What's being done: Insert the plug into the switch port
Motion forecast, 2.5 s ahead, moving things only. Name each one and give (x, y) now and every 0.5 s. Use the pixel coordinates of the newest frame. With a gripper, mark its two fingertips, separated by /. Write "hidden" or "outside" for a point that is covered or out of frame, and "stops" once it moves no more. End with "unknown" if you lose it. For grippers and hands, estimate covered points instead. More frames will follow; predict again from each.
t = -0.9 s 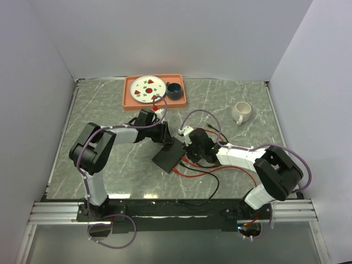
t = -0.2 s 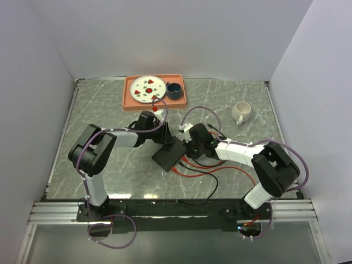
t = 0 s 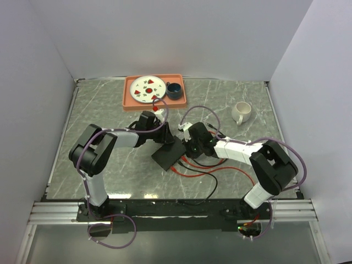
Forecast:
robot's left gripper: (172, 142)/(175, 142) (171, 140)/(175, 140) (169, 137)/(174, 138) (166, 136)/(169, 136) (147, 135)/(162, 133) (137, 112)/(154, 110)
robot's right gripper: (187, 154)/(187, 154) (186, 152)/(186, 152) (185, 149)/(185, 149) (175, 128)/(179, 125) (170, 121)/(184, 114) (179, 112)/(196, 105)

